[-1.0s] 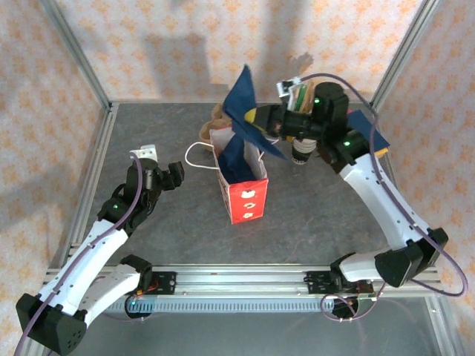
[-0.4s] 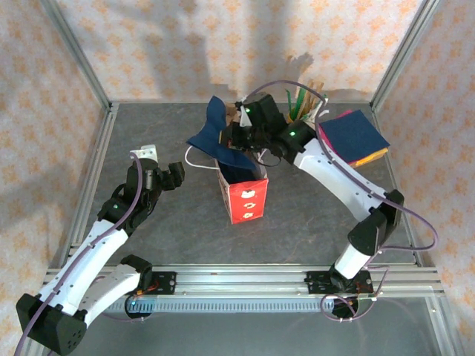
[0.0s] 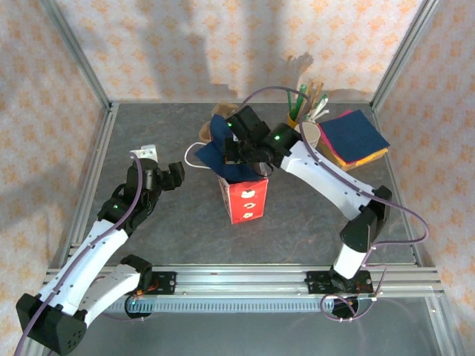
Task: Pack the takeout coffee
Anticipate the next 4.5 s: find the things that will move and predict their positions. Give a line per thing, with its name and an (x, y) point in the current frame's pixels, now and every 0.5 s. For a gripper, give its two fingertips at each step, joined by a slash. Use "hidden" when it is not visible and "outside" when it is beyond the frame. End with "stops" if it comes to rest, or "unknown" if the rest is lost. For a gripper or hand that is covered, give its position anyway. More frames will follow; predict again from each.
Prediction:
navy blue napkin: (226, 154) (236, 160) stops
robot's left gripper: (152, 167)/(176, 164) (152, 167)/(176, 164) (152, 167)/(176, 164) (152, 168)/(176, 164) (152, 168)/(176, 164) (151, 168)/(176, 164) (127, 152)/(155, 140) (105, 180)/(130, 163) (110, 179)/(135, 164) (123, 172)/(149, 162)
robot's right gripper: (228, 154)/(228, 154) (235, 162)/(235, 162) (230, 159)/(236, 159) (228, 148)/(230, 148) (233, 160)/(234, 160) (235, 113)/(241, 113) (330, 119)/(353, 129) (337, 160)/(361, 174) (334, 162)/(358, 173) (326, 159)/(350, 166)

